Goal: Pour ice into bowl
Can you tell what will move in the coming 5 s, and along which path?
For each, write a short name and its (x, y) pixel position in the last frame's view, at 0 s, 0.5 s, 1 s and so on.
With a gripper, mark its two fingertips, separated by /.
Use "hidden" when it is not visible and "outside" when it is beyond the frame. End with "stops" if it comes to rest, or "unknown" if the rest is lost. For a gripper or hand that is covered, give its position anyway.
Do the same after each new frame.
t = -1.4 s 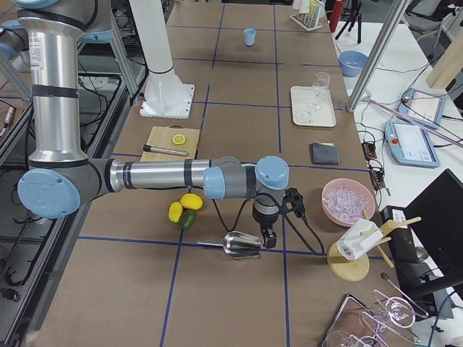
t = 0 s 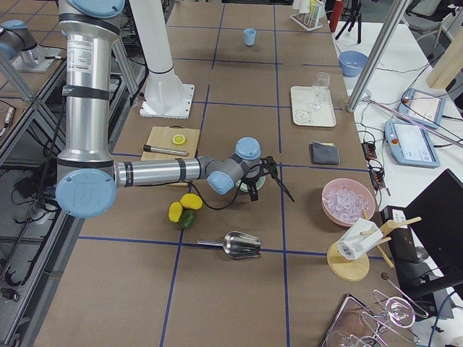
pale green bowl: (251, 179) (252, 161) (253, 142) (254, 124) (252, 95) (251, 81) stops
robot's right gripper: (248, 181)/(253, 198) (248, 184)/(251, 194) (253, 175)/(253, 176) (255, 137)/(255, 138) (251, 102)/(251, 102) (251, 88)/(251, 88) (250, 85)/(250, 85) (251, 85)/(251, 86) (261, 76)/(261, 85) (283, 89)/(287, 101) (296, 127)/(304, 141)

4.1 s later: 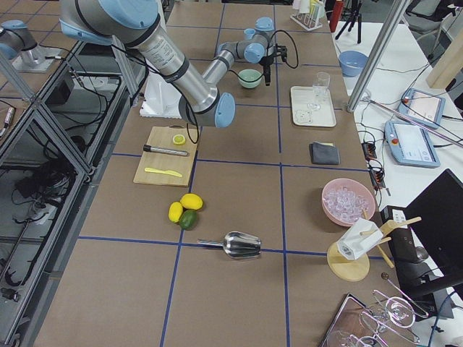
robot's left gripper: outside outside outside outside/(267, 1) (262, 1)/(257, 7) (254, 16)/(252, 21) (246, 24)/(245, 30) (244, 31)/(243, 37) (247, 36)/(245, 42) (249, 37)/(247, 44) (251, 38)/(250, 44)
robot's right gripper: (266, 75)/(267, 86) (288, 97)/(293, 110) (296, 138)/(306, 153) (287, 187)/(299, 207) (275, 206)/(284, 229) stops

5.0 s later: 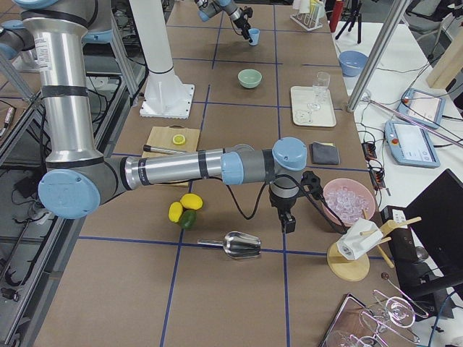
light blue cup: (254, 37) (254, 36) (255, 36) (256, 36) (257, 36) (258, 36) (258, 36) (260, 34) (261, 31) (266, 36) (272, 42)
robot's left gripper: (251, 38)/(250, 44) (251, 36)/(250, 42) (253, 35)/(252, 41) (255, 34)/(255, 41) (256, 36)/(255, 43) (256, 37)/(255, 44) (257, 39)/(256, 43) (260, 35)/(257, 41) (263, 32)/(258, 40) (268, 35)/(263, 43) (276, 38)/(271, 47)

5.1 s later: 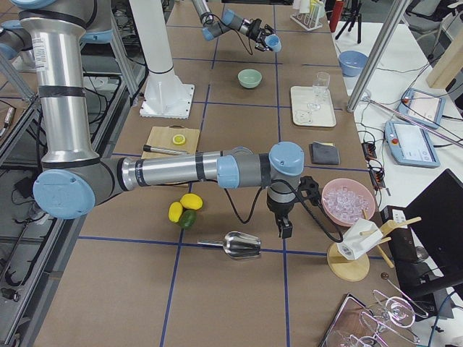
light blue cup: (273, 43) (271, 48) (268, 52) (266, 56) (266, 56) (266, 56) (266, 56) (264, 57) stops
robot's left gripper: (276, 42)/(272, 51) (271, 51)/(266, 61) (268, 54)/(263, 64) (268, 54)/(264, 63) (269, 53)/(264, 62) (269, 53)/(265, 61) (269, 54)/(265, 60) (266, 56)/(263, 61) stops

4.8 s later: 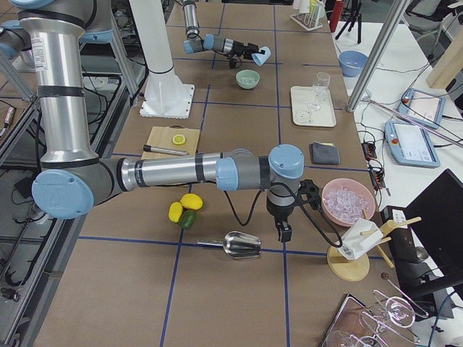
light blue cup: (261, 56) (261, 55) (264, 51) (268, 47) (266, 42) (261, 36) (259, 34) (259, 34) (260, 33) (258, 35) (256, 37)
robot's left gripper: (263, 55)/(261, 59) (263, 54)/(261, 59) (265, 46)/(263, 53) (271, 46)/(266, 57) (270, 42)/(265, 50) (262, 39)/(259, 44) (259, 35)/(257, 39) (258, 36)/(257, 41) (259, 35)/(258, 40) (257, 37)/(257, 42) (255, 40)/(255, 45)
robot's right gripper: (273, 214)/(281, 238) (273, 214)/(281, 239) (273, 215)/(281, 239) (272, 215)/(280, 240) (269, 218)/(276, 243) (261, 224)/(267, 250) stops

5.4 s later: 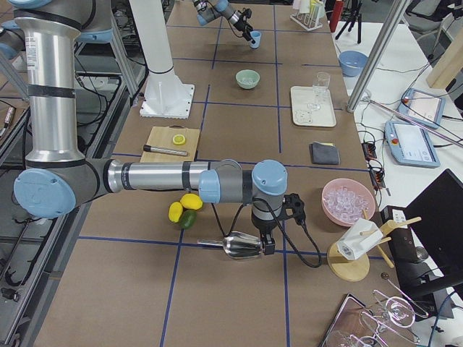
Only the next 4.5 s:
robot's left gripper: (254, 39)/(253, 45) (255, 36)/(253, 42) (261, 25)/(258, 32) (272, 2)/(267, 12) outside outside outside outside stops
robot's right gripper: (260, 225)/(266, 250) (261, 225)/(267, 250) (262, 223)/(268, 249) (265, 215)/(272, 240) (266, 201)/(273, 226) (267, 185)/(277, 208) (267, 150)/(276, 170) (263, 101)/(268, 119) (253, 81)/(255, 95) (253, 72)/(254, 84)

